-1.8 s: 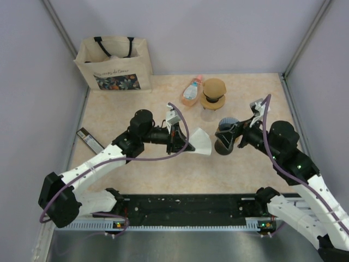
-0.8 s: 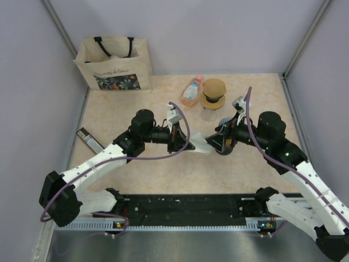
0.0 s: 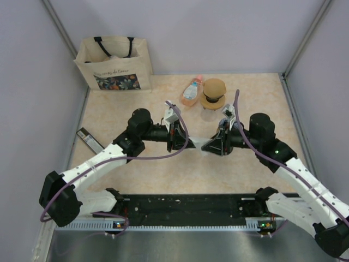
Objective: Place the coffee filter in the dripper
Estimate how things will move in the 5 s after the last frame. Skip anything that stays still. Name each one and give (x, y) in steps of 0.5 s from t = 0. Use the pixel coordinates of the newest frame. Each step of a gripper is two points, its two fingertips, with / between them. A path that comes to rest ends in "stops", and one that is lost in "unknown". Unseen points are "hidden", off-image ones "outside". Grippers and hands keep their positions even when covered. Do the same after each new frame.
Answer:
white paper coffee filter: (201, 145) (202, 145) (203, 145) (202, 135) (201, 123) (199, 120) (197, 120) (196, 121) (197, 120) (212, 124) (223, 124)
robot's left gripper: (197, 145)/(197, 145) (197, 148)/(197, 148) (198, 148)/(198, 148) (189, 127)/(197, 140) (186, 121)/(199, 129) (179, 114)/(196, 115) (185, 114)/(195, 114) (183, 116)/(184, 116) (175, 119)/(190, 122) (176, 116)/(192, 125) (179, 117)/(196, 125)
robot's right gripper: (202, 147)/(204, 144) (204, 142)/(206, 139) (202, 146)/(202, 146) (207, 134)/(207, 134) (202, 124)/(202, 124) (199, 121)/(199, 121) (198, 118)/(198, 118) (205, 118)/(205, 118) (204, 118)/(204, 118) (225, 120)/(225, 120) (240, 126)/(240, 126)

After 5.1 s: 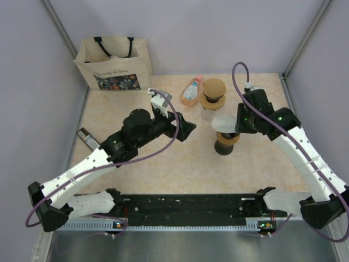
robot's left gripper: (178, 116)/(195, 124) (177, 115)/(194, 123) (176, 114)/(194, 122) (176, 116)/(193, 123) (175, 116)/(192, 124) (173, 117)/(191, 125) stops
robot's right gripper: (237, 127)/(242, 127) (236, 121)/(249, 121) (233, 118)/(238, 118) (232, 125)/(235, 124) (229, 129)/(232, 129) (226, 134)/(229, 134) (225, 134)/(227, 134) (225, 133)/(227, 132) (226, 128)/(229, 128) (227, 126)/(230, 126) (234, 113)/(247, 114)

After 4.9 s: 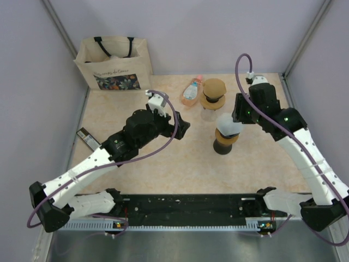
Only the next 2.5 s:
robot's left gripper: (171, 117)/(189, 124) (194, 116)/(211, 121) (204, 120)/(219, 125) (204, 123)/(219, 127) (195, 109)/(211, 116) (110, 122)/(129, 113)
robot's right gripper: (234, 114)/(244, 114) (242, 112)/(264, 117) (238, 115)/(259, 120) (238, 115)/(259, 120) (255, 102)/(277, 112) (265, 110)/(285, 122)

